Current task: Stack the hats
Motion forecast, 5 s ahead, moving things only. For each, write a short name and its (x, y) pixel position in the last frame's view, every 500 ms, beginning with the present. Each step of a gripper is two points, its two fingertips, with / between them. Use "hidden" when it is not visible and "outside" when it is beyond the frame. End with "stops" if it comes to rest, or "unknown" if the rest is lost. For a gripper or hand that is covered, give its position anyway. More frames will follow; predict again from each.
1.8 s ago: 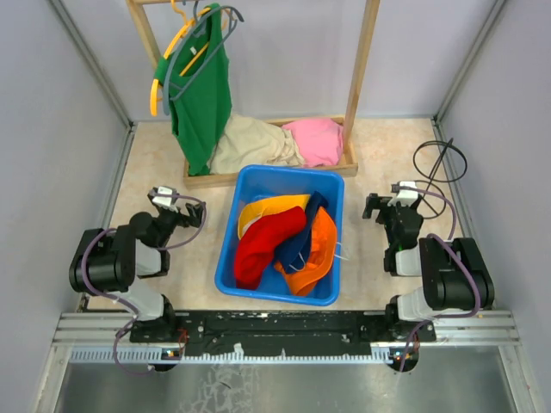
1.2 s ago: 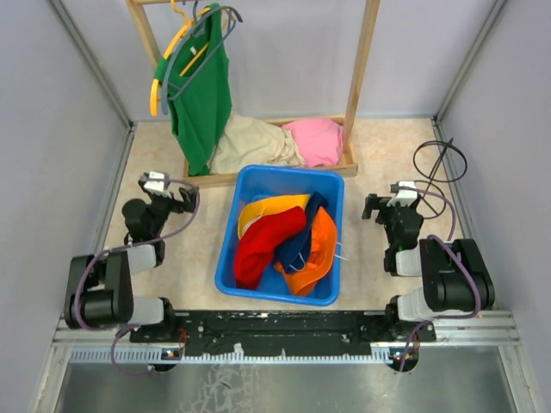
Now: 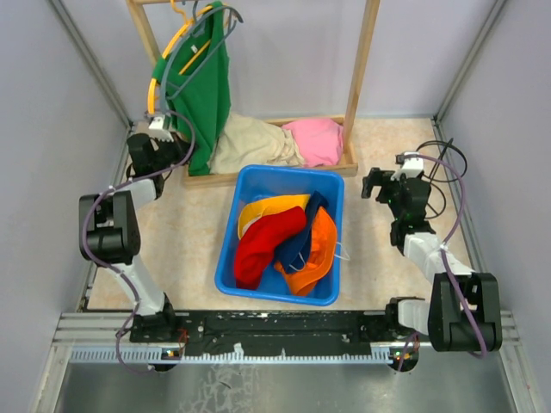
wooden clothes rack: (263, 112) (260, 109) (253, 107) (244, 105) (231, 105) (200, 106) (182, 107) (179, 107) (181, 102) stops
green tank top with hangers: (197, 86) (196, 81) (189, 76) (178, 76) (161, 81) (130, 80) (113, 81) (111, 83) (111, 78) stops
beige cloth: (252, 145) (249, 141) (243, 138) (235, 136) (225, 136) (200, 137) (185, 138) (183, 138) (183, 132) (183, 127) (183, 127)
pink cloth: (316, 141) (313, 141) (308, 141) (301, 142) (289, 141) (261, 139) (246, 138) (244, 139) (244, 133) (244, 128) (244, 128)
robot's left gripper: (198, 145)/(198, 145) (198, 121)/(198, 121) (185, 110)/(185, 110) (165, 112)/(171, 111) (152, 137)/(162, 134) (154, 171)/(171, 165) (178, 199)/(182, 197) (188, 182)/(188, 182) (189, 167)/(189, 167) (189, 163)/(189, 163) (183, 158)/(187, 157)
robot's right gripper: (364, 178)/(393, 178) (365, 178)/(394, 179) (358, 150)/(383, 158) (351, 128)/(354, 131) (330, 117)/(330, 117) (294, 112)/(294, 112) (275, 121)/(275, 121) (313, 117)/(316, 119) (310, 151)/(312, 152) (319, 157)/(325, 159) (337, 156)/(361, 165)

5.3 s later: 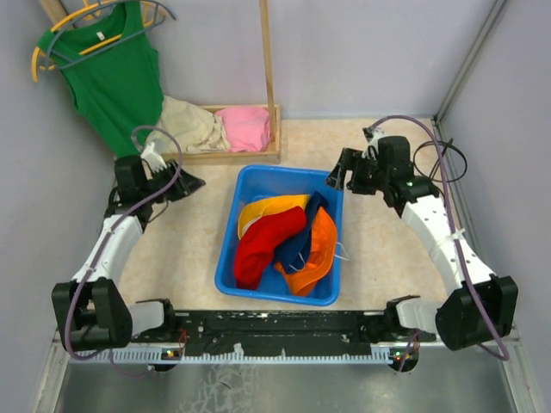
blue plastic bin: (282, 235) (282, 235) (285, 237) (301, 224) (325, 198) (327, 196) (331, 194) (346, 183) (343, 169) (342, 129) (342, 126)
red bucket hat: (263, 244) (263, 244) (266, 247) (280, 226) (301, 188) (303, 187) (308, 184) (324, 166) (320, 152) (321, 108) (321, 105)
yellow hat: (270, 215) (270, 215) (271, 218) (296, 205) (339, 182) (341, 180) (345, 178) (362, 171) (356, 157) (353, 120) (353, 117)
navy hat: (299, 236) (299, 236) (301, 237) (314, 228) (334, 209) (336, 208) (339, 206) (346, 196) (340, 181) (340, 138) (340, 134)
orange hat: (312, 256) (312, 256) (315, 256) (323, 246) (332, 228) (333, 226) (335, 224) (335, 211) (328, 194) (328, 147) (328, 143)
robot's left gripper: (199, 184)/(205, 182) (216, 211)/(221, 209) (214, 213)/(220, 212) (215, 212)/(221, 211) (221, 208)/(226, 207) (246, 216)/(250, 215) (263, 207)/(267, 206) (268, 168)/(271, 168) (247, 194)/(252, 194) (238, 198)/(243, 198) (231, 194)/(251, 193)
robot's right gripper: (326, 180)/(347, 183) (335, 197)/(352, 197) (333, 195)/(335, 195) (371, 200)/(374, 202) (392, 203)/(395, 208) (387, 193)/(397, 206) (389, 206)/(396, 213) (371, 242)/(371, 242) (345, 228)/(345, 228) (323, 175)/(323, 175) (324, 146)/(346, 155)

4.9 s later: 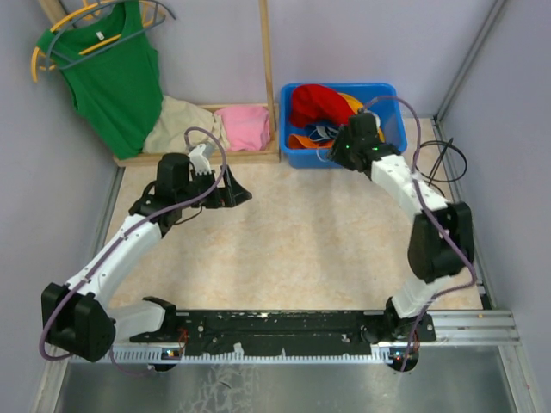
black wire hat stand: (433, 178) (433, 178) (433, 178) (433, 178) (433, 178) (433, 178) (433, 178) (434, 179) (427, 181) (363, 187) (302, 212)
robot's left gripper: (230, 196)/(250, 195) (252, 187)/(265, 188) (257, 179)/(266, 182) (253, 172)/(262, 177) (247, 178)/(260, 181) (247, 179)/(262, 182) (248, 180)/(263, 183) (249, 181)/(264, 185) (248, 181)/(263, 185) (234, 180)/(253, 183) (206, 181)/(226, 175)
robot's right gripper: (326, 156)/(335, 160) (346, 108)/(372, 119) (350, 100)/(375, 100) (356, 105)/(385, 106) (420, 125)/(450, 142) (440, 130)/(460, 153) (436, 137)/(452, 155) (433, 160)/(437, 164) (424, 160)/(424, 160) (361, 171)/(361, 171) (295, 204)/(296, 204)

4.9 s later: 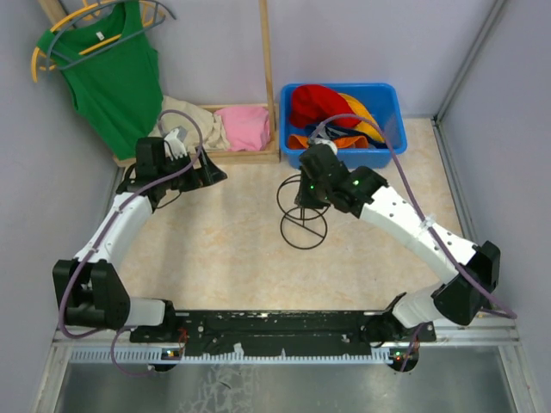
red bucket hat: (321, 105) (321, 105) (321, 105) (321, 105) (321, 105) (321, 105) (321, 104) (319, 100) (318, 97) (316, 60) (304, 85)
black wire hat stand: (303, 210) (297, 221) stops
robot's left gripper: (206, 181)/(225, 175) (210, 181)/(228, 175) (212, 182)/(230, 176) (213, 183)/(231, 177) (214, 177)/(231, 171) (211, 174)/(229, 168) (212, 166)/(230, 160) (212, 163)/(230, 158) (211, 155)/(230, 150) (213, 139)/(228, 130) (223, 138)/(233, 126)
robot's right gripper: (298, 200)/(299, 200) (289, 213)/(292, 212) (282, 204)/(307, 202) (290, 130)/(327, 130) (310, 114)/(343, 108) (332, 90)/(359, 93) (315, 95)/(341, 97) (321, 102)/(329, 102) (324, 90)/(324, 91) (325, 40)/(326, 40) (308, 66)/(308, 66)

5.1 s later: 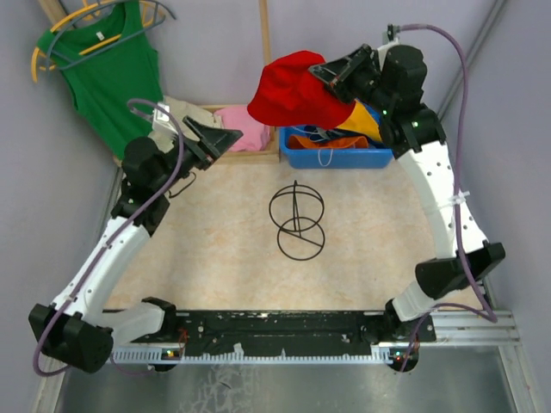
red bucket hat: (301, 91) (301, 102) (300, 102) (302, 114) (311, 131) (321, 138) (323, 138) (314, 151) (311, 169) (301, 193) (296, 209)
robot's left gripper: (229, 142)/(239, 131) (268, 148)/(279, 139) (272, 141)/(285, 133) (271, 135)/(284, 126) (268, 144)/(269, 143) (282, 153)/(285, 152) (285, 157)/(285, 157) (274, 166)/(274, 166) (269, 185)/(269, 185) (261, 215)/(261, 215) (259, 232)/(259, 232)
robot's right gripper: (309, 70)/(309, 70) (314, 78)/(314, 79) (317, 76)/(317, 77) (317, 90)/(317, 90) (333, 104)/(333, 104) (340, 114)/(340, 114) (336, 109)/(336, 110) (337, 133)/(337, 133) (331, 151)/(332, 151) (322, 171)/(322, 171) (313, 194)/(316, 193)

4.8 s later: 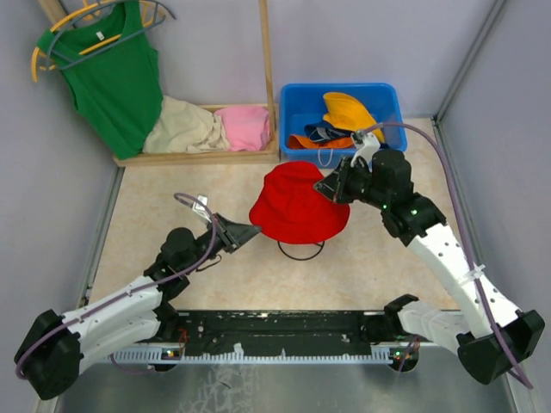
red bucket hat: (299, 205) (293, 215) (294, 219) stops
robot's left gripper: (261, 227)/(261, 227) (258, 233)/(258, 233) (258, 240)/(258, 240) (260, 244)/(260, 244) (260, 244)/(260, 244) (259, 243)/(259, 243) (258, 241)/(258, 241) (244, 239)/(249, 235) (228, 213)/(238, 207) (225, 196)/(236, 190) (222, 186)/(232, 180)
robot's right gripper: (315, 185)/(315, 185) (319, 192)/(337, 191) (337, 196)/(353, 205) (334, 228)/(341, 242) (334, 220)/(335, 232) (333, 227)/(333, 228) (334, 235)/(334, 235) (338, 216)/(347, 227) (350, 150)/(365, 160) (350, 96)/(373, 104) (356, 110)/(379, 118)

